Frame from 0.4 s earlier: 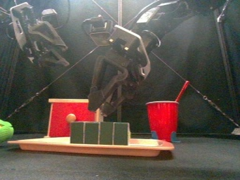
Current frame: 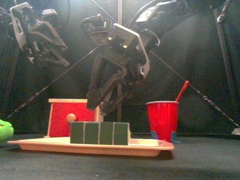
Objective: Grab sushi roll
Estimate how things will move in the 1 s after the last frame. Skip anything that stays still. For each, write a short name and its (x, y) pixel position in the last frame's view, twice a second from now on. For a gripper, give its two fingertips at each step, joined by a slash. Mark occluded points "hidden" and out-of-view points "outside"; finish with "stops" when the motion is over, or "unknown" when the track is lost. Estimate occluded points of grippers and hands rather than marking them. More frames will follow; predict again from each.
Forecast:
right gripper: (90, 109)/(102, 115) (92, 119)/(104, 123) (94, 133)/(106, 132)

